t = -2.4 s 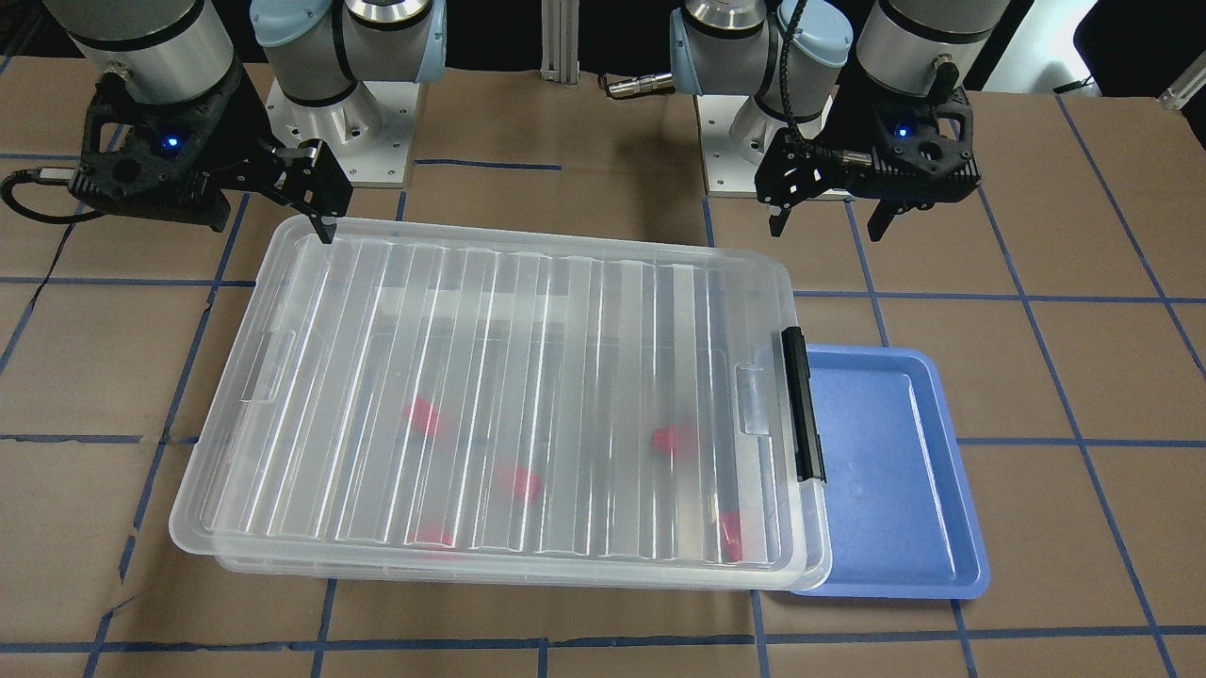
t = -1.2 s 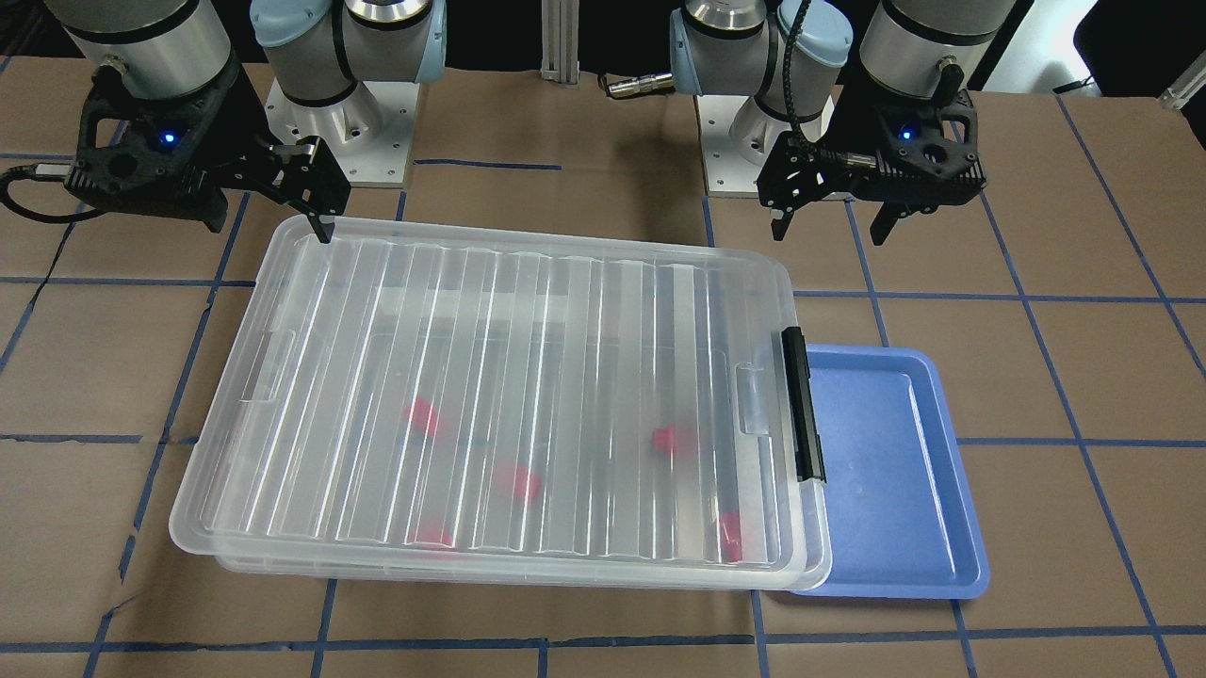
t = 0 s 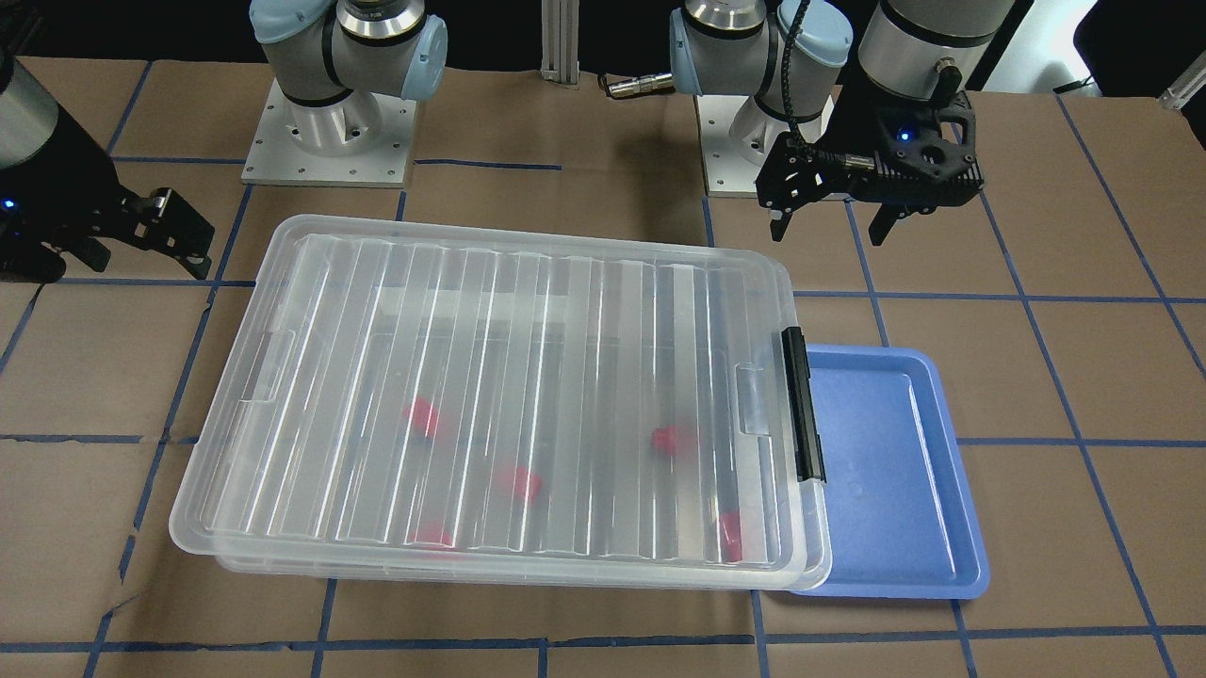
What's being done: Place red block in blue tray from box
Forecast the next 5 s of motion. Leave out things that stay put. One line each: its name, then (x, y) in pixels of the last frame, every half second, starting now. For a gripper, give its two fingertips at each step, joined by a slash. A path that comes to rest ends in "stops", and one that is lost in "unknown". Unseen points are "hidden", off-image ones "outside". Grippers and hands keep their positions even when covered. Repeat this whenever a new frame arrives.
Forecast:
clear ribbed plastic lid: (509, 394) (509, 394) (509, 394) (509, 394) (482, 395) (453, 395) (416, 392) (378, 389) (345, 386) (327, 386) (318, 385)
robot's left gripper: (868, 240)/(778, 236) (867, 242)/(778, 238) (867, 242)/(778, 238) (867, 243)/(778, 239) (867, 241)/(777, 237) (862, 249)/(772, 236) (856, 262)/(773, 226) (845, 271)/(780, 215) (835, 296)/(796, 227) (803, 355)/(790, 282) (735, 400)/(735, 328)
robot's right gripper: (203, 290)/(114, 281) (232, 311)/(150, 303) (255, 316)/(178, 310) (264, 325)/(188, 320) (253, 334)/(174, 334) (212, 335)/(131, 334) (169, 331)/(88, 329) (137, 325)/(55, 321) (100, 322)/(15, 317) (70, 318)/outside (53, 310)/outside

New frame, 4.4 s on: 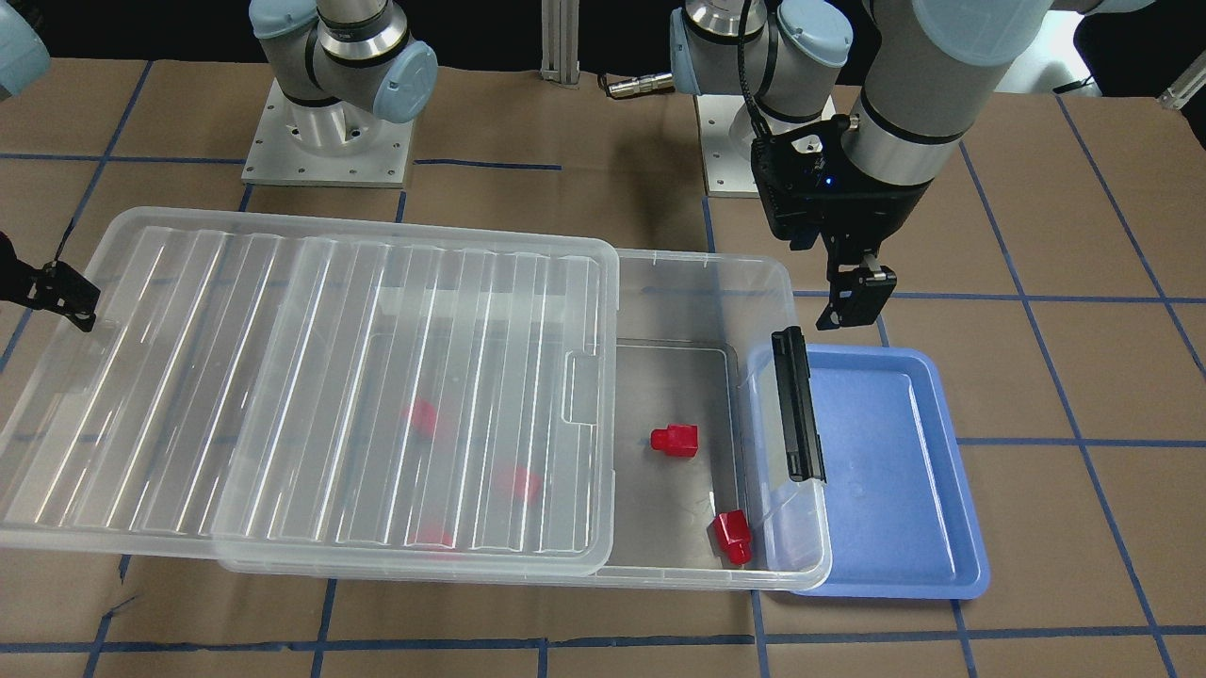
red block: (675, 441) (675, 441) (675, 441) (676, 439) (678, 437) (680, 435) (695, 403) (761, 406) (831, 412) (901, 418) (892, 439)
robot's left gripper: (814, 342)/(796, 269) (752, 385)/(750, 314) (701, 443)/(704, 376) (684, 458)/(688, 396) (673, 463)/(676, 425) (680, 453)/(681, 429) (701, 418)/(701, 392) (790, 385)/(785, 357) (890, 393)/(882, 365) (909, 429)/(903, 402) (883, 466)/(880, 441)
robot's right gripper: (77, 320)/outside (58, 313)/outside (36, 296)/outside (85, 263)/outside (214, 241)/(114, 220) (292, 233)/(195, 218) (302, 230)/(204, 216) (304, 232)/(206, 218) (276, 237)/(175, 226) (140, 249)/(33, 241) (7, 284)/outside

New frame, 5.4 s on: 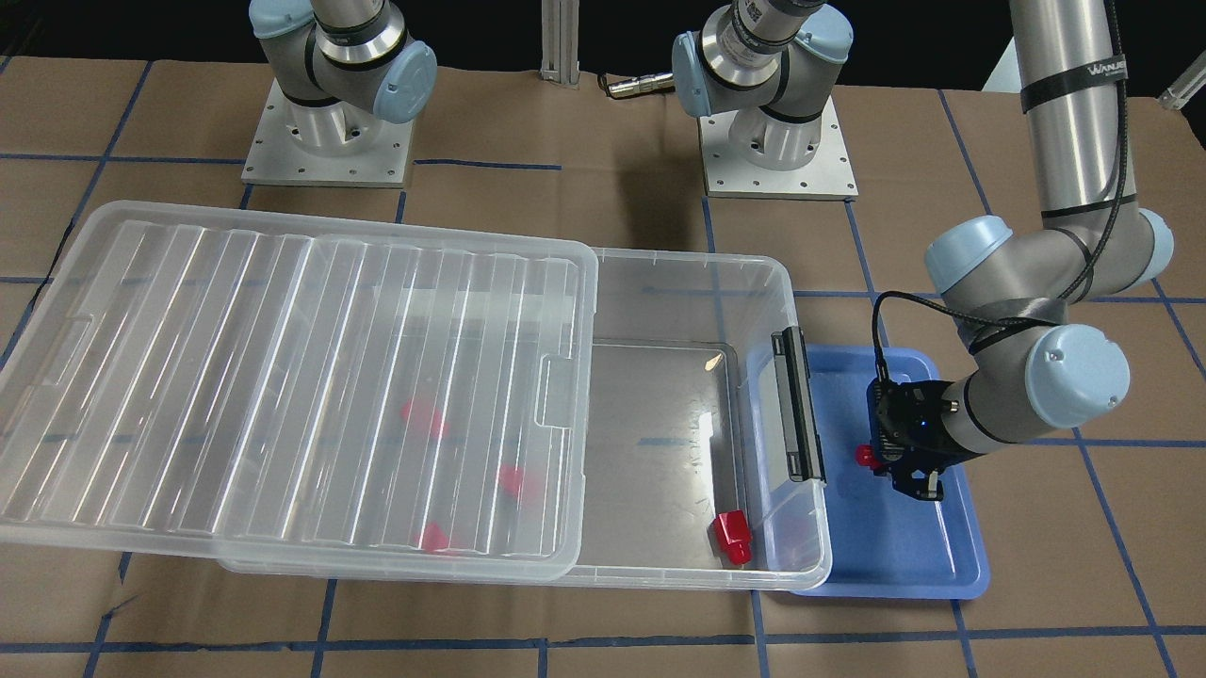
clear ribbed plastic lid: (307, 384) (307, 384) (315, 385) (339, 386) (364, 387) (388, 389) (416, 390) (453, 391) (490, 391) (506, 392) (506, 393)
robot's left gripper: (875, 477)/(871, 443) (890, 480)/(878, 410) (895, 397)/(875, 323) (889, 303)/(853, 228) (867, 268)/(810, 202) (835, 245)/(751, 212) (846, 244)/(755, 238) (855, 244)/(764, 241) stops
robot's right gripper: outside (23, 330)/outside (47, 315)/outside (75, 305)/outside (105, 304)/(27, 297) (141, 298)/(64, 293) (176, 301)/(99, 296) (217, 299)/(142, 293) (242, 295)/(169, 291) (248, 293)/(177, 290) (234, 291)/(155, 290)

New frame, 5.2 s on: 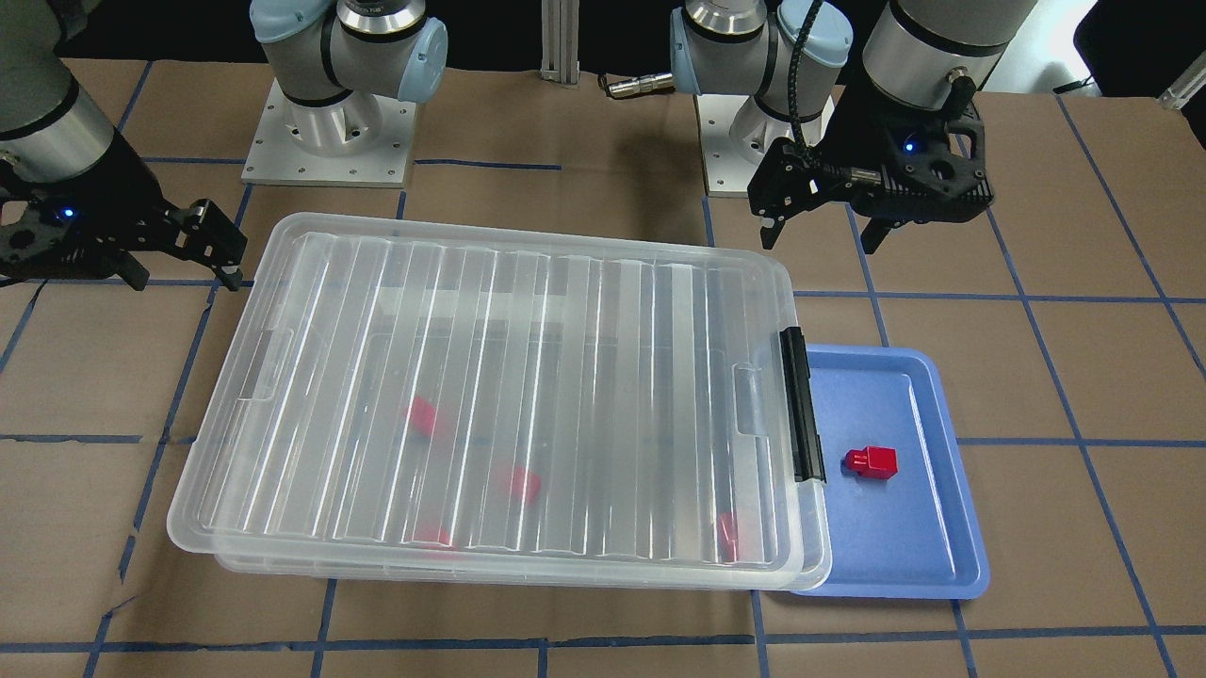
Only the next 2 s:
robot's right gripper: (236, 283)/(150, 282) (277, 239)/(181, 230) (326, 234)/(226, 220) (321, 225)/(221, 211) (318, 220)/(219, 205)

